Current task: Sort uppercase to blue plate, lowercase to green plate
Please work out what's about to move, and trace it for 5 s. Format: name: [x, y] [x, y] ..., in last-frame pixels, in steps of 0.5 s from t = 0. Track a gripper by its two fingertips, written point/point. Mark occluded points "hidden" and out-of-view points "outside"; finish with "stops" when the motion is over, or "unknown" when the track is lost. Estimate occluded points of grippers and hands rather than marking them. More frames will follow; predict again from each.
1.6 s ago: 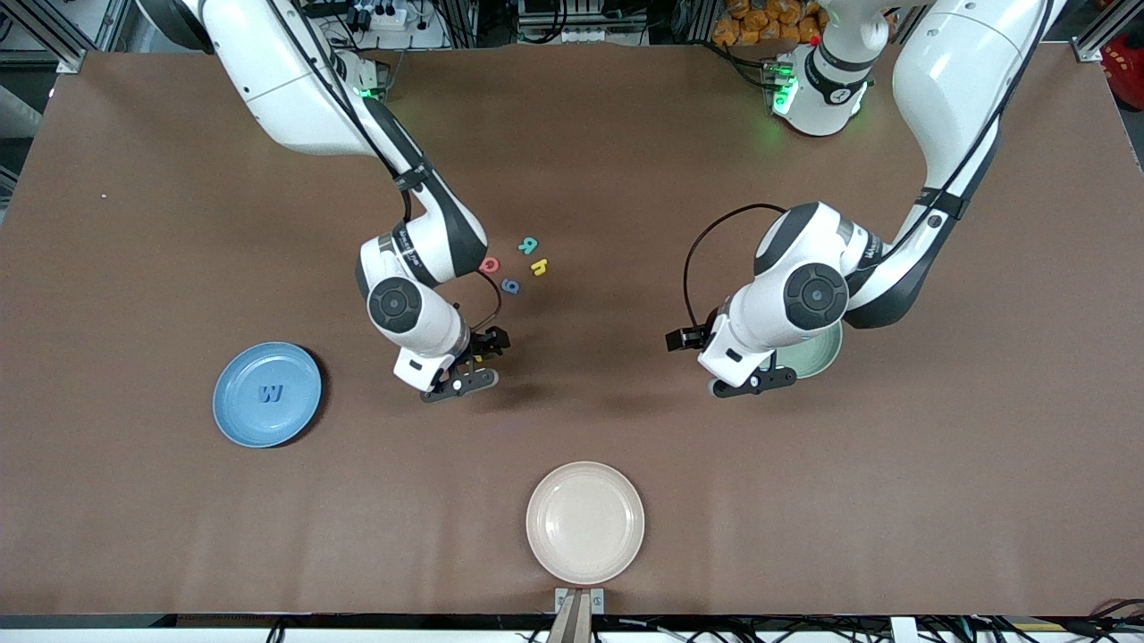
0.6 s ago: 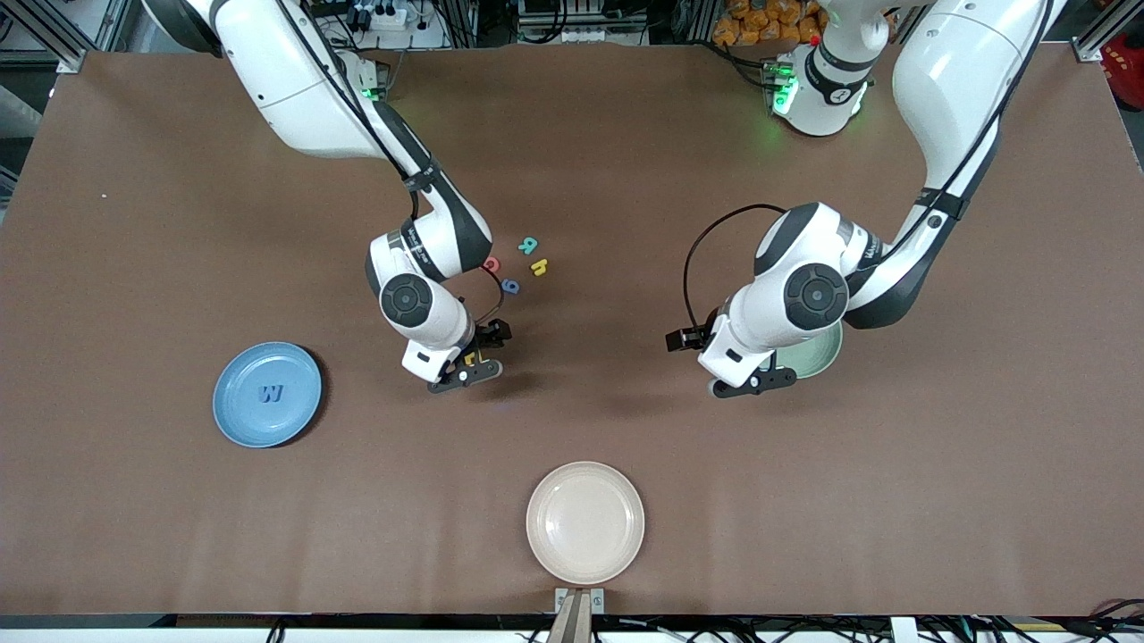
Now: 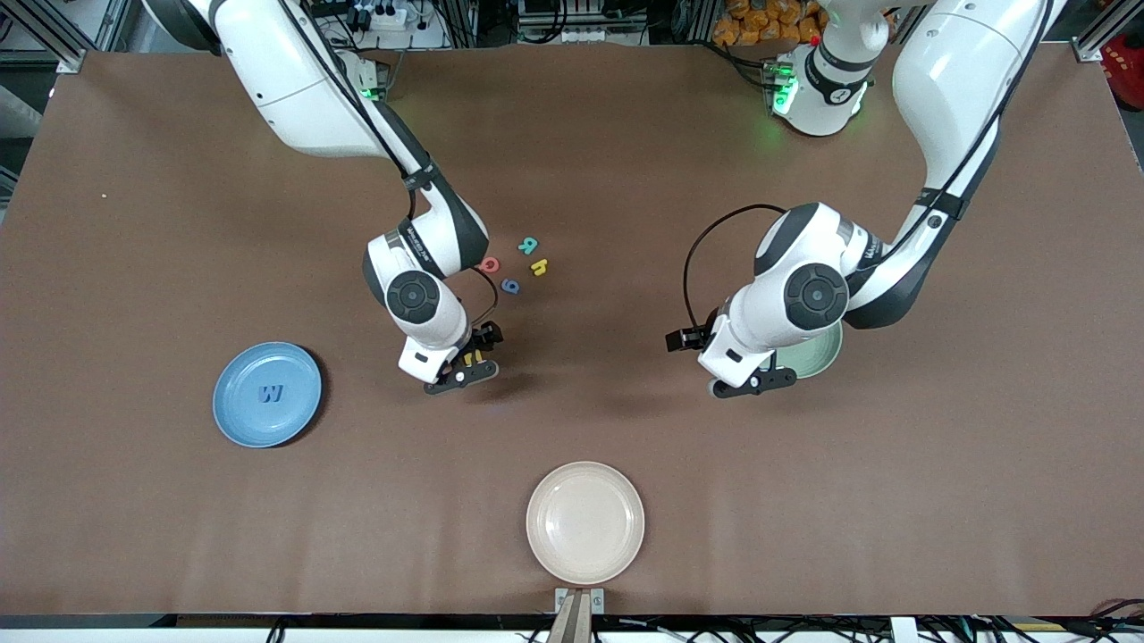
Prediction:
yellow uppercase letter H: [475, 359] [475, 359] [475, 359] [474, 360] [468, 363] [403, 388] [340, 403] [293, 409] [282, 411] stops
robot's left gripper: [677, 346]/[726, 338] [677, 346]/[726, 338] [678, 347]/[726, 338] [677, 347]/[726, 338] [677, 347]/[726, 338] [651, 336]/[701, 330] [594, 306]/[645, 305] [542, 265]/[590, 268] [536, 276]/[581, 275] [528, 289]/[572, 283] [526, 288]/[568, 277]
robot's right gripper: [445, 360]/[488, 345] [450, 358]/[493, 344] [451, 357]/[495, 344] [460, 358]/[485, 351] [461, 361]/[477, 356] [400, 389]/[417, 386] [304, 410]/[322, 407] [253, 407]/[275, 403] [238, 411]/[288, 400] [226, 410]/[277, 400] [227, 408]/[277, 398]

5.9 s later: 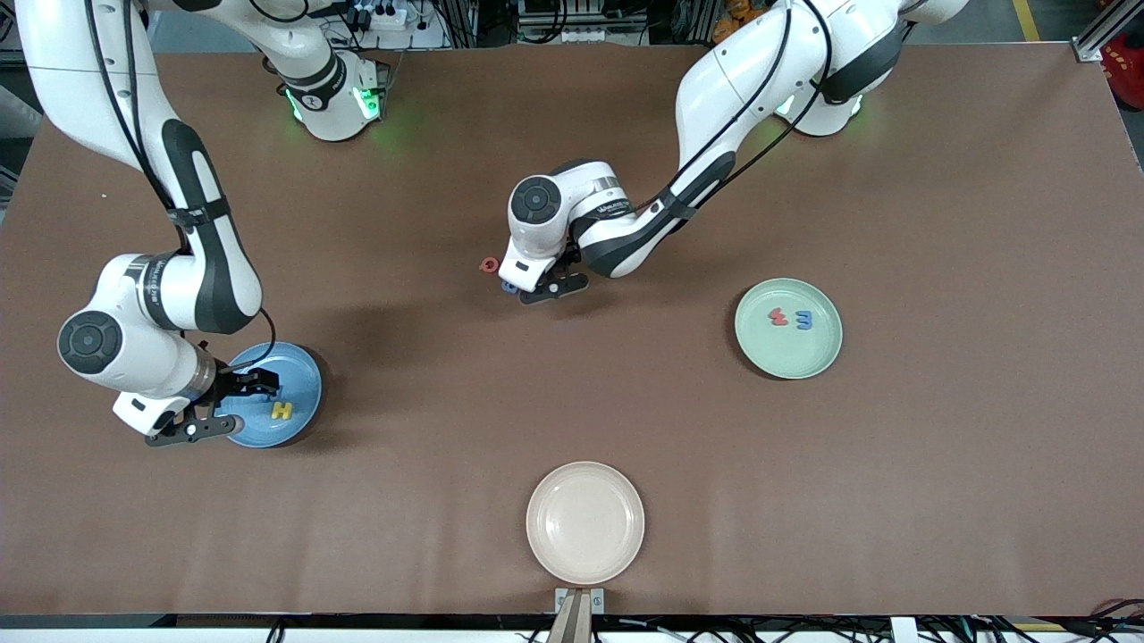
robot's left gripper: [521, 278]/[560, 267] [522, 277]/[558, 266] [524, 275]/[556, 265] [528, 274]/[552, 266] [530, 273]/[549, 267] [533, 272]/[546, 267] [533, 272]/[545, 267] [533, 272]/[545, 267] [533, 272]/[545, 268] [532, 280]/[544, 276] [548, 301]/[561, 297]
robot's right gripper: [220, 401]/[271, 391] [217, 399]/[269, 390] [216, 400]/[267, 390] [214, 400]/[266, 390] [215, 399]/[266, 390] [214, 400]/[266, 390] [215, 400]/[267, 390] [215, 400]/[267, 390] [220, 403]/[272, 393] [261, 403]/[311, 390] [276, 402]/[327, 389]

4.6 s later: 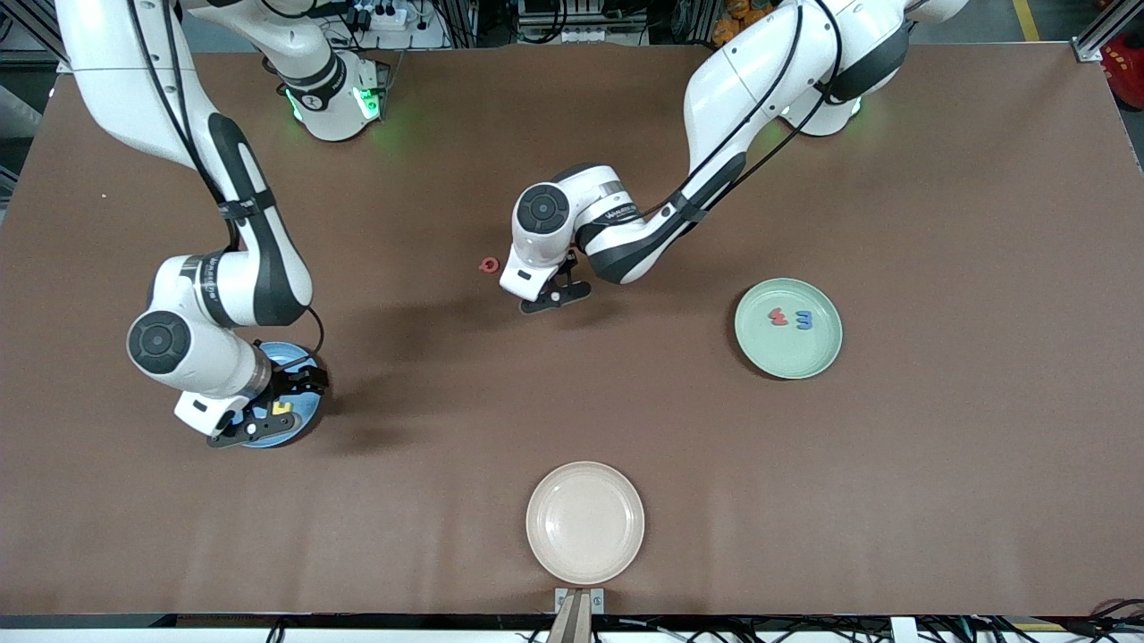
yellow lowercase letter: hidden hidden hidden hidden [783, 325] [781, 309] hidden hidden hidden hidden [760, 313]
robot's left gripper: [532, 282]/[544, 278] [555, 305]/[568, 301] [604, 331]/[618, 326] [691, 340]/[705, 334] [780, 337]/[795, 332] [771, 316]/[784, 313] [755, 319]/[768, 315] [750, 322]/[774, 314] [737, 337]/[773, 326] [693, 334]/[737, 321] [640, 331]/[684, 320]
robot's right gripper: [268, 402]/[318, 390] [277, 402]/[327, 389] [281, 401]/[331, 390] [302, 396]/[351, 387] [342, 378]/[389, 370] [394, 340]/[441, 332] [443, 310]/[490, 301] [446, 293]/[491, 284] [448, 284]/[491, 274] [470, 268]/[512, 257] [467, 266]/[509, 255]

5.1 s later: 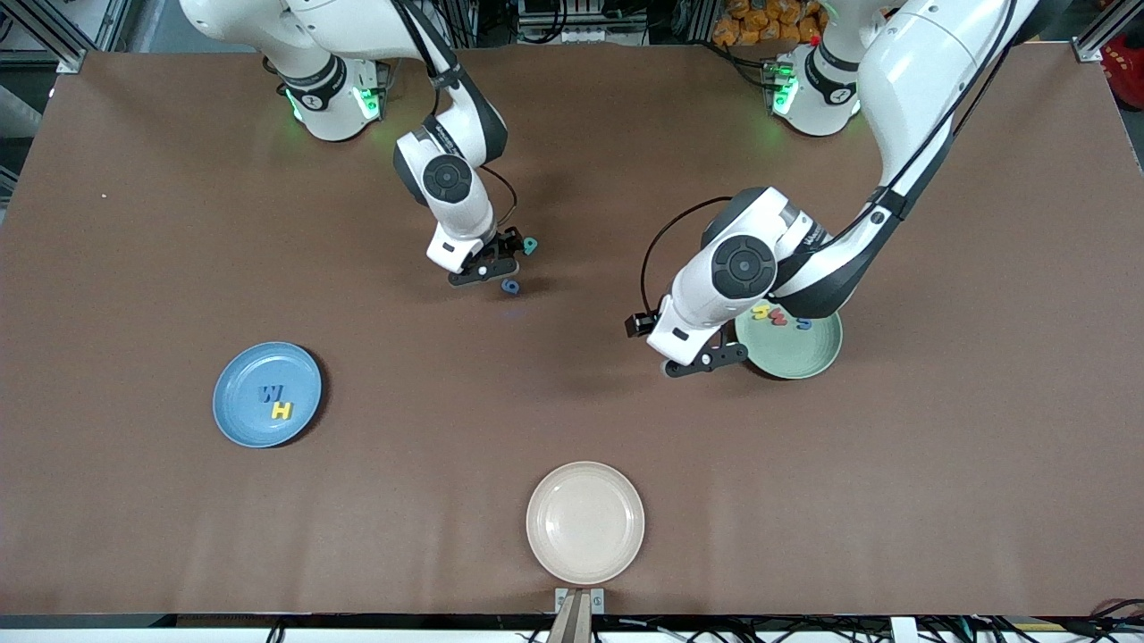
robot's left gripper: [639, 332]/[682, 321] [628, 335]/[671, 325] [615, 339]/[659, 330] [609, 344]/[652, 335] [591, 337]/[635, 331] [559, 330]/[602, 326] [520, 311]/[563, 311] [500, 293]/[541, 296] [494, 290]/[533, 294] stops
robot's right gripper: [468, 265]/[509, 255] [470, 268]/[512, 258] [470, 268]/[512, 258] [482, 268]/[502, 263] [480, 273]/[500, 269] [434, 310]/[455, 307] [350, 350]/[372, 344] [263, 377]/[287, 369] [197, 399]/[222, 390] [184, 409]/[237, 389] [191, 410]/[244, 390]

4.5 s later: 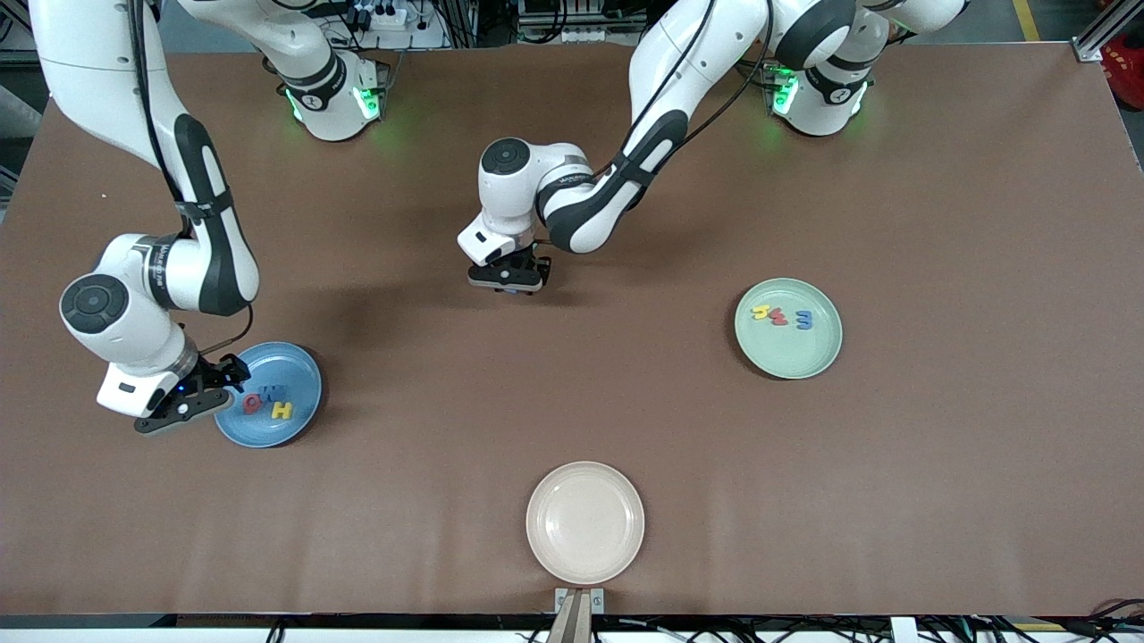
blue lowercase letter g: hidden hidden hidden hidden [512, 292] [513, 301] [517, 314] hidden hidden hidden hidden
robot's left gripper: [496, 288]/[528, 291] [498, 289]/[525, 291] [499, 289]/[525, 291] [503, 290]/[522, 291] [503, 290]/[521, 291] [503, 297]/[520, 298] [513, 331]/[532, 331] [560, 360]/[580, 358] [623, 350]/[643, 348] [721, 333]/[742, 331] [791, 324]/[810, 323]
robot's right gripper: [184, 409]/[237, 389] [191, 410]/[244, 390] [191, 411]/[245, 390] [192, 410]/[245, 390] [206, 415]/[259, 396] [212, 413]/[265, 397] [251, 410]/[303, 397] [312, 393]/[363, 384] [338, 379]/[389, 371] [385, 355]/[436, 353] [461, 306]/[508, 317]

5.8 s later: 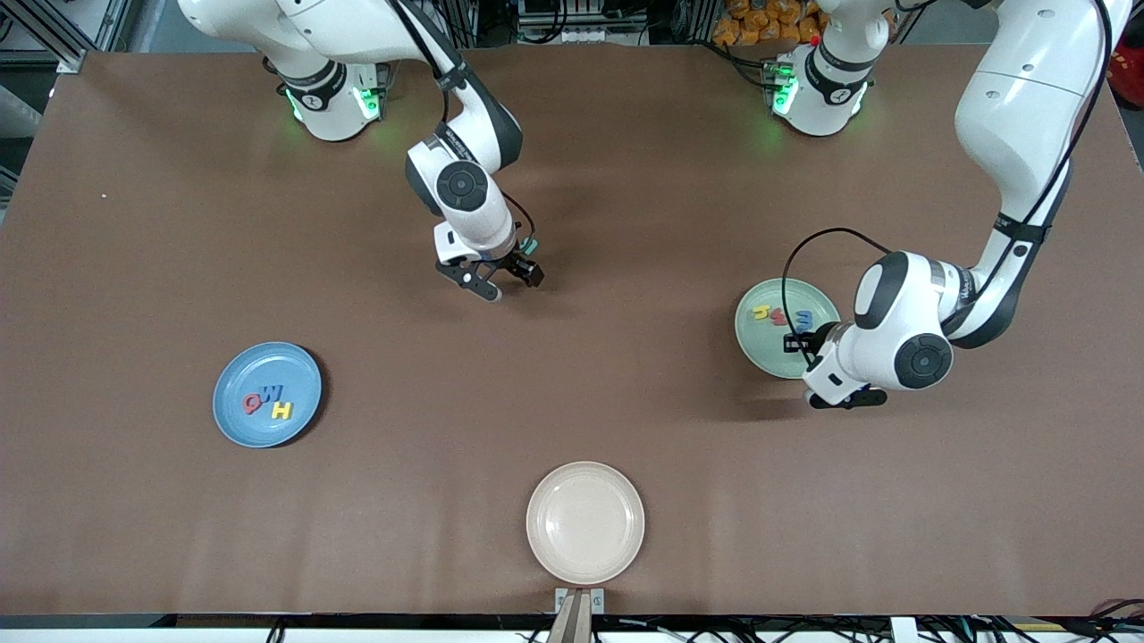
teal uppercase letter R: [527, 245] [527, 245] [527, 245] [527, 245] [527, 245] [526, 246] [519, 257] [507, 277] [482, 299] [395, 336] [309, 372]
robot's left gripper: [792, 340]/[810, 339] [783, 346]/[812, 344] [780, 352]/[822, 348] [801, 355]/[849, 352] [840, 344]/[891, 341] [862, 336]/[917, 334] [891, 326]/[950, 323] [923, 312]/[988, 308] [946, 292]/[1016, 288] stops
robot's right gripper: [492, 260]/[529, 281] [515, 233]/[545, 259] [514, 231]/[545, 256] [517, 227]/[548, 251] [519, 230]/[549, 254] [519, 231]/[549, 255] [532, 242]/[543, 251] [525, 252]/[535, 260] [488, 296]/[498, 304] [411, 342]/[424, 349] [298, 381]/[313, 386]

